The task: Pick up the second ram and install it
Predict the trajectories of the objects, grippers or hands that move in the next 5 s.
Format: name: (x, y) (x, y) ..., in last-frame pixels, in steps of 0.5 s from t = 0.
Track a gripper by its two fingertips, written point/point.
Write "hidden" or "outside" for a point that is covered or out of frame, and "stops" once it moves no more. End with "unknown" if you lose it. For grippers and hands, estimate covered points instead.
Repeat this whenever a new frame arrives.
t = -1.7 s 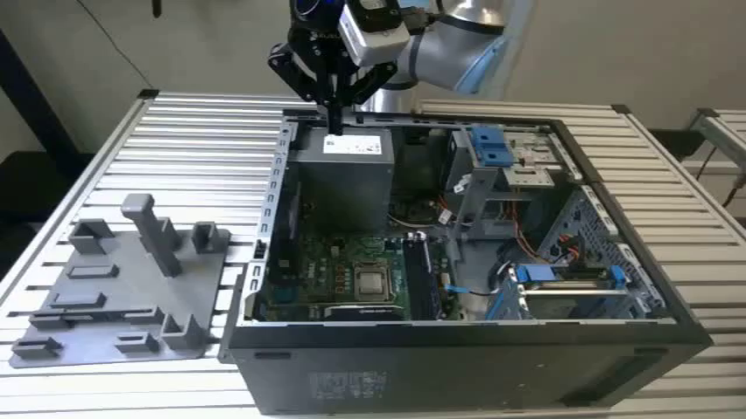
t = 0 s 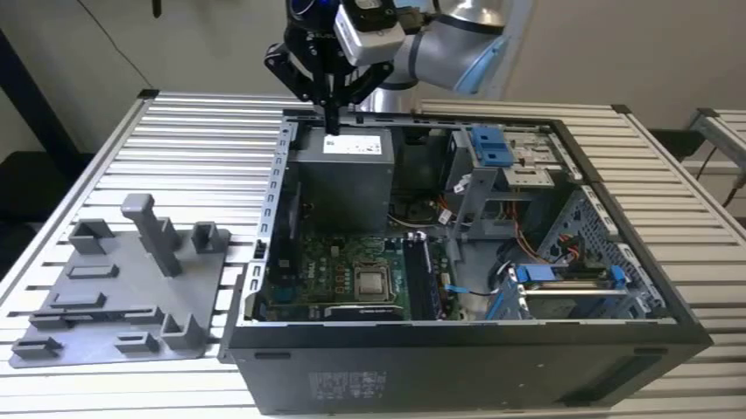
gripper: (333, 128)/(333, 128) (328, 128)/(327, 128) (324, 128)/(323, 128) (316, 129)/(316, 129) (307, 129)/(307, 129) (298, 129)/(298, 129) (288, 129)/(288, 129) (277, 130)/(276, 130) (264, 130)/(263, 130) (248, 131)/(247, 131) (230, 132)/(230, 132)

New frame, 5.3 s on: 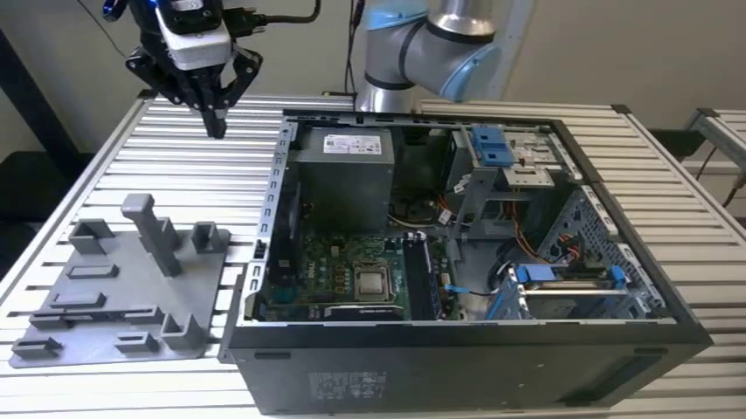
gripper: (219, 133)/(218, 133) (200, 133)/(199, 133) (181, 134)/(180, 134) (162, 135)/(161, 135) (143, 136)/(142, 136) (123, 137)/(123, 137) (105, 138)/(104, 138) (89, 139)/(88, 139) (79, 140)/(78, 140) stops

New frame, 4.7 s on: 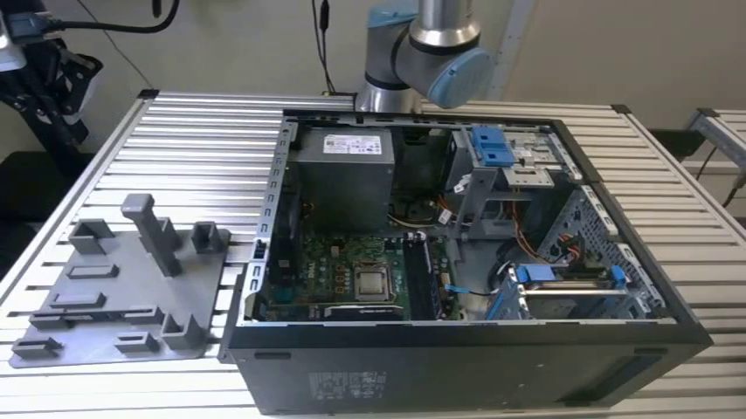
gripper: (77, 140)/(77, 140) (75, 144)/(74, 144) (69, 151)/(69, 151) (62, 161)/(62, 161) (56, 170)/(56, 170) (48, 181)/(48, 181) (41, 193)/(40, 192) (36, 200)/(35, 200) stops

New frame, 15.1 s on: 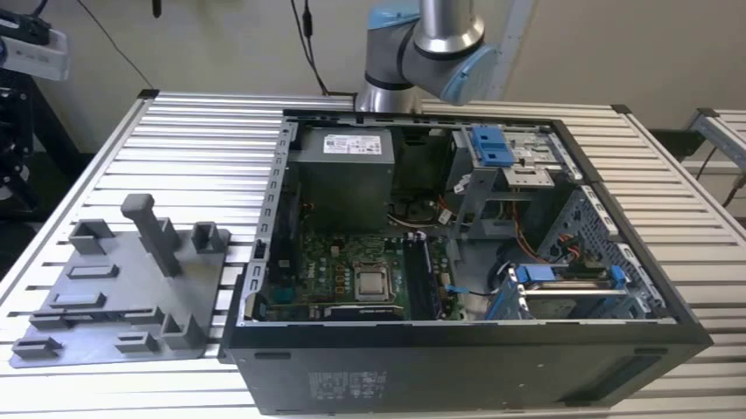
gripper: (27, 208)/(27, 208) (28, 208)/(28, 208) (30, 207)/(30, 207) (30, 207)/(30, 207) (35, 202)/(26, 213) (38, 197)/(22, 218) (40, 198)/(24, 219) (45, 203)/(30, 224) (50, 209)/(35, 230) (55, 215)/(41, 236) (59, 221)/(45, 241)

